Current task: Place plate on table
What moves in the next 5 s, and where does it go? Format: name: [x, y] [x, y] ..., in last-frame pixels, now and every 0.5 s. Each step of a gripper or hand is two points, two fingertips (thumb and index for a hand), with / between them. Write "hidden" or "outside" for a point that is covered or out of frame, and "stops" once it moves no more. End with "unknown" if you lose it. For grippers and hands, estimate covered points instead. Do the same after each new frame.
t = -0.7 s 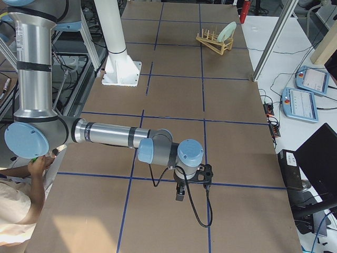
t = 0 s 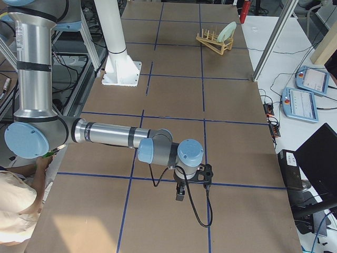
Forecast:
pale green plate: [227, 32] [227, 32] [227, 32] [227, 32] [227, 32] [227, 32] [227, 32] [217, 37] [207, 43] [197, 48] [187, 52]
right gripper: outside outside outside outside [226, 22]/[236, 17] [230, 23]/[238, 20] [234, 22]/[236, 21] [225, 31]/[227, 30] [216, 40]/[218, 39] [206, 48]/[208, 47] [194, 57]/[196, 56]
hand on the right: [43, 157]/[51, 155] [40, 157]/[48, 155] [38, 158]/[46, 155] [45, 157]/[52, 155] [50, 157]/[56, 154] [48, 159]/[54, 156] [46, 159]/[52, 155] [46, 157]/[53, 153] stops

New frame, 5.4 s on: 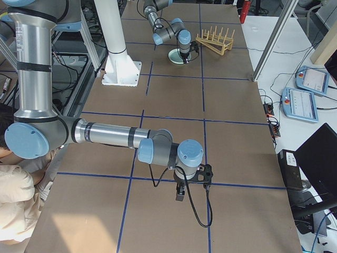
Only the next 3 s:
right gripper: [185, 64]/[187, 63] [195, 44]/[197, 43] [205, 27]/[205, 25] outside outside outside outside

